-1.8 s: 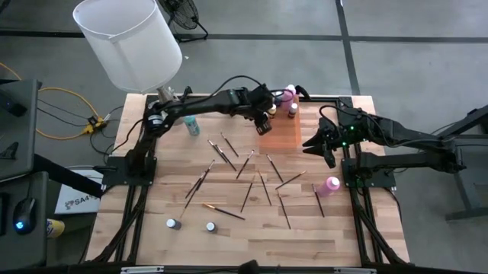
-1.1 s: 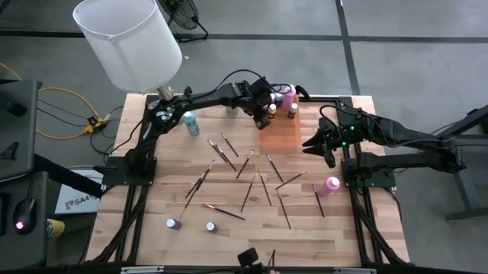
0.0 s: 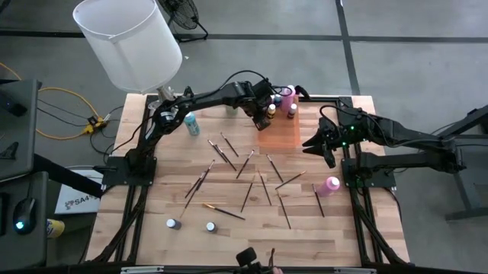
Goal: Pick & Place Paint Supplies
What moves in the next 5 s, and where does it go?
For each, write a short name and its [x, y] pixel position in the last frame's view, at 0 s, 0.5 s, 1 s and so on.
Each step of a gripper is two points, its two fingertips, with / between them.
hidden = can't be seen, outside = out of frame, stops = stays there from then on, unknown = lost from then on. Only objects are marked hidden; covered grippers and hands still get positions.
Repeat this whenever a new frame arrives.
robot's left gripper: [258, 113]/[260, 117] [257, 113]/[260, 117] [256, 112]/[260, 118] [259, 113]/[262, 119] [256, 111]/[259, 117] [229, 127]/[234, 134] [192, 164]/[192, 172] [170, 198]/[164, 207] [175, 209]/[164, 223] [177, 219]/[165, 233] [176, 221]/[170, 229]

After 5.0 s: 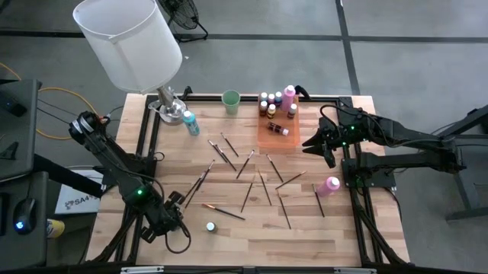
robot's left gripper: [176, 221]/[170, 229] [176, 219]/[172, 225] [195, 198]/[193, 205] [234, 169]/[234, 175] [262, 138]/[263, 143] [264, 113]/[265, 119] [263, 114]/[264, 120] [263, 115]/[264, 120] [262, 115]/[263, 120] [262, 113]/[263, 121] [261, 107]/[262, 116]

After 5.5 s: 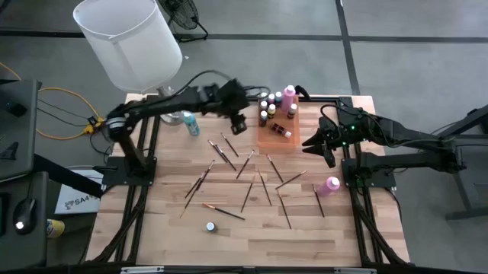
large turquoise paint bottle: [191, 123] [191, 123] [191, 123] [191, 123] [191, 123] [191, 123] [191, 123] [191, 123] [195, 122] [215, 122] [246, 123]
robot's left gripper: [241, 109]/[245, 117] [210, 123]/[217, 130] [190, 123]/[197, 127] [185, 126]/[194, 130] [178, 120]/[192, 126] [181, 114]/[194, 119] [184, 111]/[197, 116] [186, 110]/[196, 114] [189, 111]/[193, 113] [210, 107]/[215, 111] [253, 109]/[255, 114]

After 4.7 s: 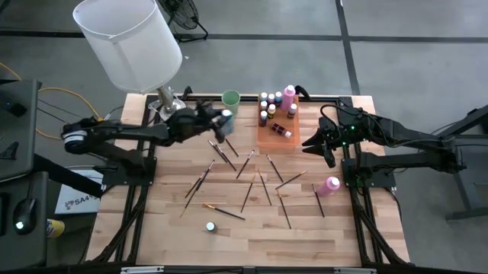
large turquoise paint bottle: [226, 122] [258, 123] [267, 127] [266, 124] stops
robot's left gripper: [229, 109]/[232, 114] [264, 110]/[266, 116] [272, 115]/[274, 121] [270, 111]/[272, 116] [270, 111]/[272, 117] [270, 107]/[274, 117] [269, 108]/[273, 119] [245, 154]/[243, 166] [220, 191]/[213, 202] [202, 216]/[192, 225] [207, 217]/[199, 229]

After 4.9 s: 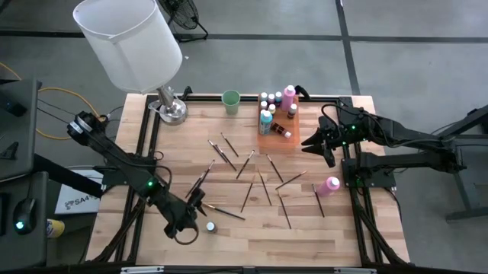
dark green paint bottle: [211, 227] [211, 227] [211, 227] [211, 227] [212, 227] [222, 217] [245, 178] [270, 139] [269, 133] [264, 134] [264, 135]
robot's left gripper: [206, 216]/[198, 228] [211, 215]/[204, 228] [214, 222]/[207, 234] [216, 224]/[209, 235] [214, 226]/[211, 232] [225, 216]/[223, 223] [248, 170]/[249, 176] [275, 127]/[278, 133] [270, 125]/[273, 130] [263, 126]/[266, 130] [263, 128]/[267, 132]

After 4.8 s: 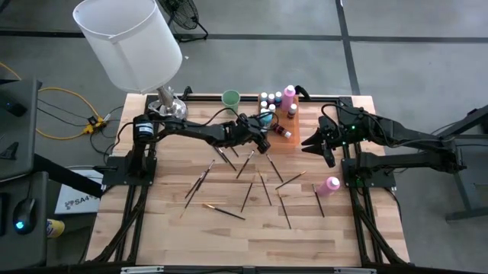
robot's left gripper: [263, 127]/[267, 132] [262, 127]/[268, 135] [260, 124]/[267, 135] [240, 130]/[244, 142] [215, 130]/[219, 142] [205, 131]/[208, 143] [199, 131]/[201, 144] [197, 131]/[199, 144] [198, 134]/[200, 147] stops
robot's right gripper: [301, 149]/[301, 144] [301, 149]/[301, 145] [301, 149]/[301, 144] [301, 149]/[301, 144] [301, 149]/[301, 144] [301, 149]/[301, 144] [301, 149]/[301, 144] [301, 149]/[301, 144] [301, 148]/[300, 142] [301, 149]/[300, 143] [315, 162]/[315, 158]

